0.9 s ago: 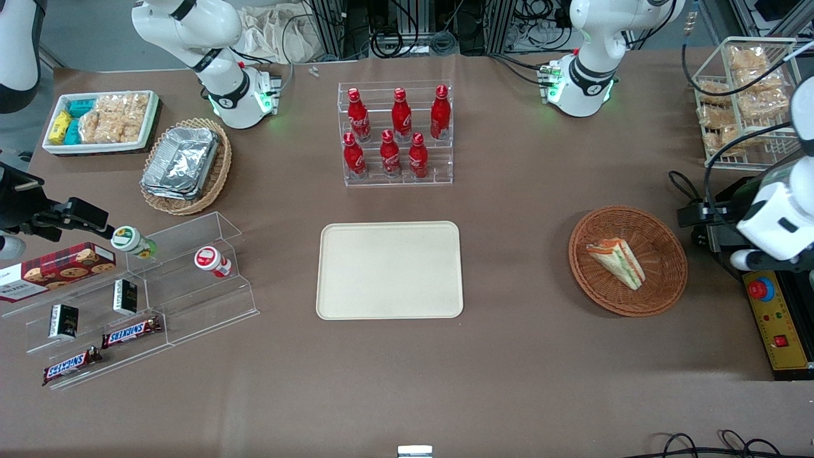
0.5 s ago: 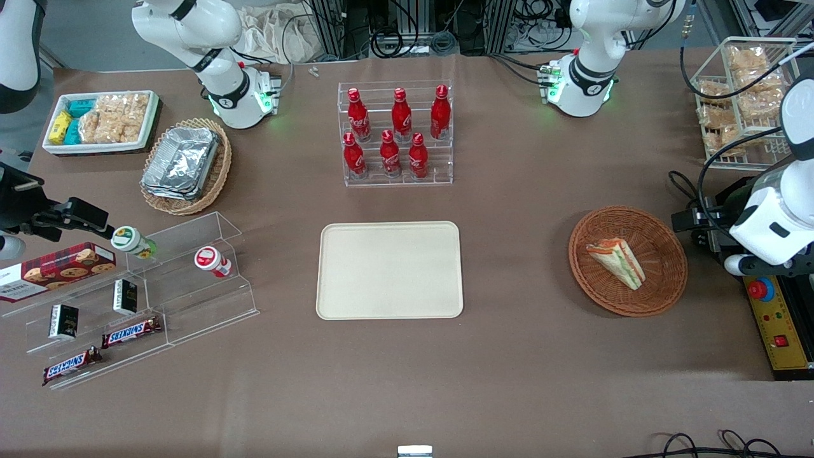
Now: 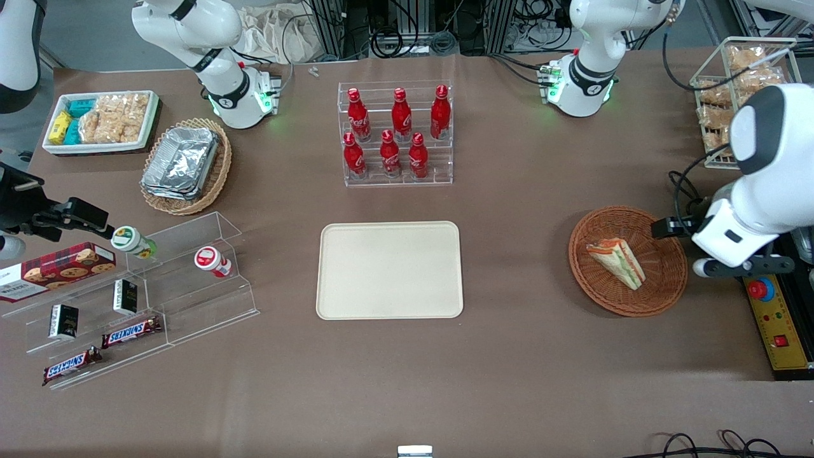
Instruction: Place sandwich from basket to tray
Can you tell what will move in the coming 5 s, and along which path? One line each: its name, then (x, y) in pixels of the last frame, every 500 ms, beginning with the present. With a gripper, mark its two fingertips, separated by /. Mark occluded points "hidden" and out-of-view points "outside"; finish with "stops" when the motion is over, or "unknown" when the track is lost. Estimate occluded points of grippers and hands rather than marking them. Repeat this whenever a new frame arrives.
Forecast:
wrapped triangular sandwich: (618, 261) (618, 261) (618, 261) (618, 261) (618, 261) (620, 260) (649, 240) (646, 230) (573, 222) (493, 244) (455, 261)
gripper: (657, 236)/(704, 232) (629, 231)/(668, 221) (626, 246)/(656, 230) (616, 264)/(641, 245) (612, 265)/(635, 246) (618, 261)/(624, 255) (647, 240)/(653, 235) (654, 225)/(660, 221) (572, 214)/(578, 212) (488, 226)/(495, 226) (453, 252)/(459, 252)

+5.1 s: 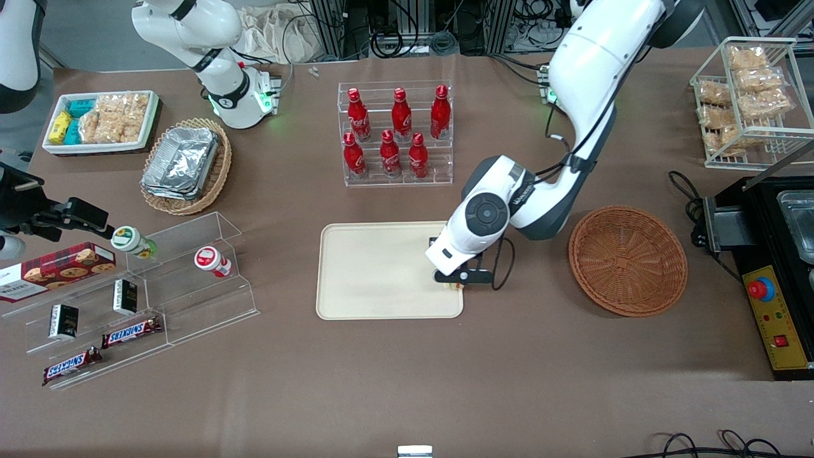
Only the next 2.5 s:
gripper: (449, 253)/(454, 253) (440, 259)/(455, 259) (439, 257)/(475, 257) (534, 240)/(577, 238) (625, 231)/(675, 227) (672, 228)/(724, 221)

